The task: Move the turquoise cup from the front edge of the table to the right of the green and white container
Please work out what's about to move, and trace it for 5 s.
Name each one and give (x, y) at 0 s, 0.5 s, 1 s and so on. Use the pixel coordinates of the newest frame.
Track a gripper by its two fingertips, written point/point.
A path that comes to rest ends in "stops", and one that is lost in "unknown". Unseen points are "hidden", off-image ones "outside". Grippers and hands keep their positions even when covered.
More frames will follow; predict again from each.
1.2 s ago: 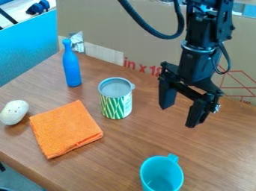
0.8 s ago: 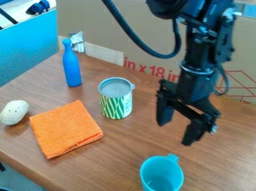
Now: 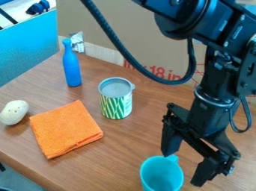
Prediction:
turquoise cup: (162, 179) (162, 179) (162, 179) (162, 179) (163, 176) (177, 151) (199, 112) (198, 111) (190, 114) (183, 118) (183, 118)
black robot gripper: (169, 154)/(197, 184) (166, 170)/(195, 190) (158, 179)/(187, 190) (158, 186)/(181, 190) (166, 190)/(174, 190) (180, 164)/(185, 167) (201, 123)/(205, 128) (199, 120)/(203, 125) (187, 117)/(195, 127) (167, 107)/(184, 125) (151, 105)/(170, 126)

